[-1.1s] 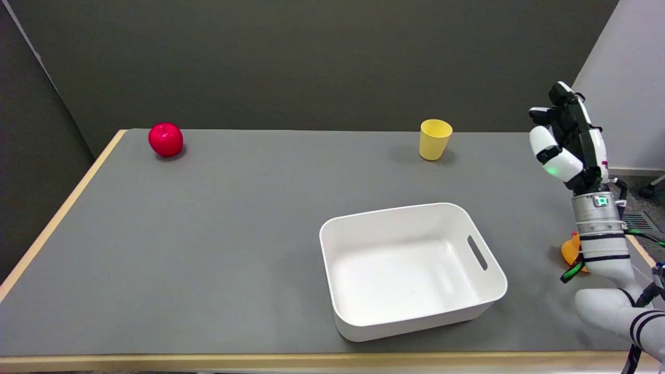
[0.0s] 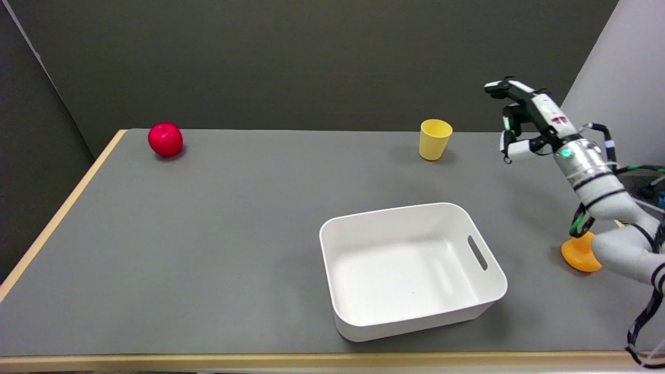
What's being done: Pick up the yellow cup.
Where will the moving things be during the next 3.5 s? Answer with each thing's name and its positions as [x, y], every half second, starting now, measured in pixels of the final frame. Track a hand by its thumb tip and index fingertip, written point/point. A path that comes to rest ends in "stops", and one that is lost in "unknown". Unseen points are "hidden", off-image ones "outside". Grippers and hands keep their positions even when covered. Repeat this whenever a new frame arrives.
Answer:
yellow cup: [434, 139] [434, 139] [434, 139] [434, 139] [434, 139] [433, 140] [431, 136] [427, 125]
five-fingered robot hand: [507, 161]/[486, 88] [487, 164]/[454, 103] [485, 168]/[447, 114] [486, 172]/[447, 123] [483, 180]/[445, 132] [476, 184]/[441, 138] [471, 182]/[438, 135] [469, 176]/[435, 126]

